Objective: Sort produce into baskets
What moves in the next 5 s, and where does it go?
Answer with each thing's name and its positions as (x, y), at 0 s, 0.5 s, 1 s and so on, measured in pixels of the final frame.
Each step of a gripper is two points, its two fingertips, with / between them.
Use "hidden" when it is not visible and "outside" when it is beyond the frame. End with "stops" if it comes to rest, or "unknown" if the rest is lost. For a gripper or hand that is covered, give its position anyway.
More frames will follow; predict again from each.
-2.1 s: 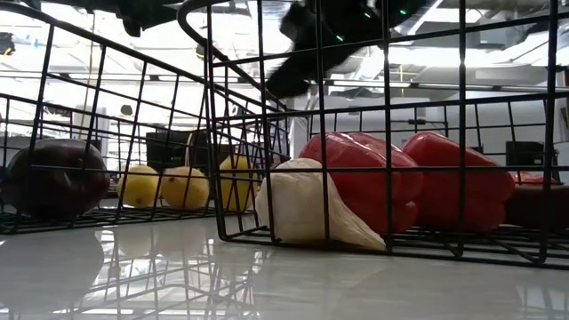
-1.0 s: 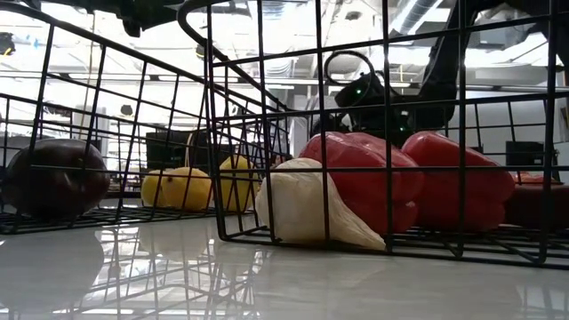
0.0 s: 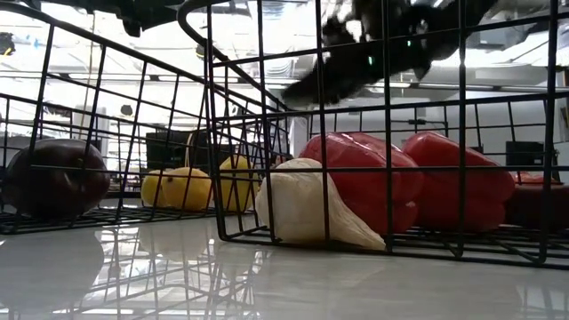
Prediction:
green lime: (300, 95) (236, 66) (173, 156) (195, 176) stops
dark green avocado: hidden hidden hidden hidden hidden hidden hidden hidden (240, 65) (223, 133) (216, 161)
robot's left gripper: (183, 15)/(185, 2) (184, 14)/(185, 1) (184, 17)/(185, 3) (184, 16)/(185, 2) (184, 13)/(185, 2) outside outside outside outside (183, 2)/outside (184, 6)/outside
robot's right gripper: (280, 93)/(283, 101) (216, 62)/(216, 75) (298, 85)/(299, 97) (430, 120)/(437, 135) (469, 165)/(493, 176) (489, 198)/(508, 201) (477, 201)/(483, 203) (315, 86)/(322, 100) (236, 64)/(240, 89) (298, 108)/(305, 115) (350, 149)/(361, 149)

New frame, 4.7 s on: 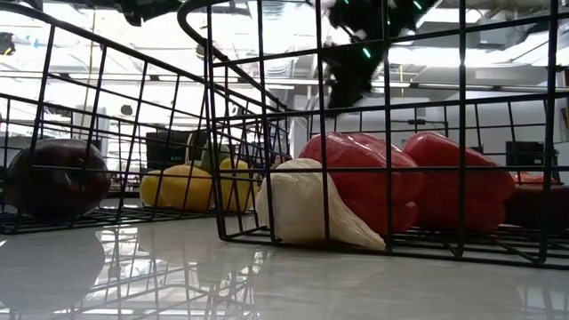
black wire basket: (409, 133) (409, 133) (409, 133) (397, 138) (383, 143) (365, 147) (365, 147) (378, 133) (392, 119) (397, 120) (389, 140)
white garlic bulb: (309, 205) (309, 205) (309, 205) (291, 206) (270, 206) (233, 205) (233, 205) (241, 173) (249, 141) (251, 148) (250, 193)
red bell pepper: (361, 182) (361, 182) (361, 182) (358, 183) (350, 184) (324, 185) (324, 185) (325, 167) (326, 149) (324, 154) (324, 180)
long red bell pepper: (453, 183) (453, 183) (453, 183) (469, 184) (479, 185) (466, 183) (466, 183) (461, 171) (457, 158) (448, 162) (446, 182)
robot's left gripper: (184, 5)/outside (184, 8)/outside (183, 11)/(185, 1) outside outside (183, 3)/outside outside outside stops
robot's right gripper: (319, 117)/(328, 117) (361, 158)/(373, 158) (419, 147)/(416, 155) (546, 132)/(520, 150) (492, 101)/(473, 129) outside/(567, 127) outside outside outside outside outside

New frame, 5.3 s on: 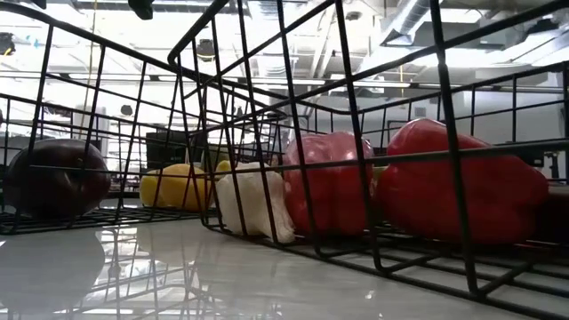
robot's right gripper: outside outside outside outside outside outside (510, 24)/(498, 40) outside outside/(423, 38) (477, 101)/(487, 112) (512, 146)/(516, 141)

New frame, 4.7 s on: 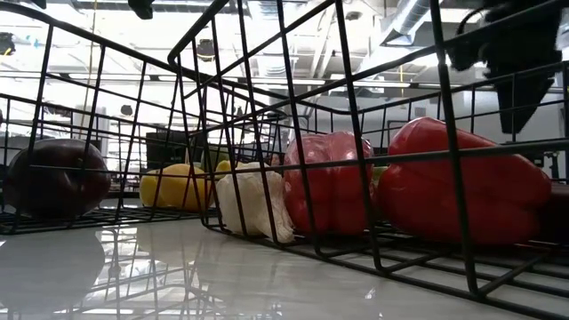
robot's right gripper: (508, 134)/(516, 132) (513, 147)/(517, 142) (517, 167)/(521, 154) (528, 183)/(532, 171) (547, 198)/(545, 182) (509, 183)/(506, 172) (470, 132)/(473, 131) (480, 158)/(482, 150) (495, 192)/(495, 179) (492, 198)/(492, 187) (468, 171)/(468, 163)

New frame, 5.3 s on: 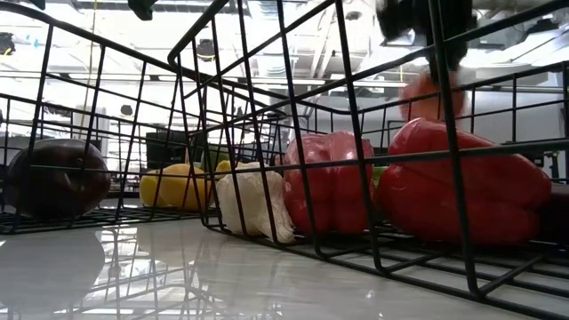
orange bell pepper: (431, 101) (384, 18) (412, 126) stops
red apple: hidden hidden hidden hidden hidden hidden hidden (492, 68) (424, 85) (339, 105) (253, 126)
robot's right gripper: (445, 99)/(447, 109) outside/(394, 32) (433, 16)/(422, 70) outside/(556, 83) outside outside outside (565, 98)/(550, 119) outside/(354, 20) (263, 45)/(268, 75) (236, 58)/(245, 88)

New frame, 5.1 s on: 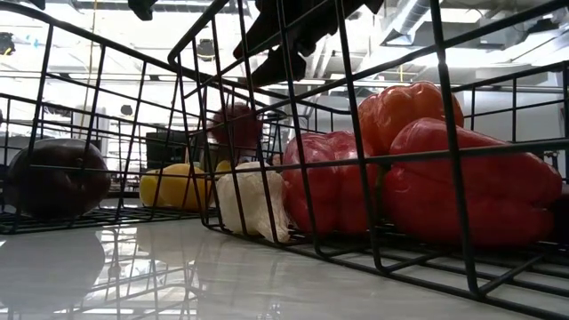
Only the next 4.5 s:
dark green avocado: (216, 163) (216, 173) stops
red apple: (236, 130) (157, 172) (139, 181) stops
yellow-brown potato: hidden hidden hidden hidden hidden hidden hidden hidden (403, 36) (491, 81)
robot's left gripper: outside outside outside outside (187, 14)/outside (187, 15)/(190, 2) (186, 17)/(190, 5) (185, 0)/outside outside outside
robot's right gripper: (237, 57)/(247, 89) (284, 102)/(297, 111) (315, 128)/(328, 127) (353, 166)/(370, 161) (356, 181)/(372, 179) (351, 195)/(365, 191) (351, 195)/(361, 192) (367, 161)/(371, 165) (438, 9)/(414, 57) outside/(419, 74)

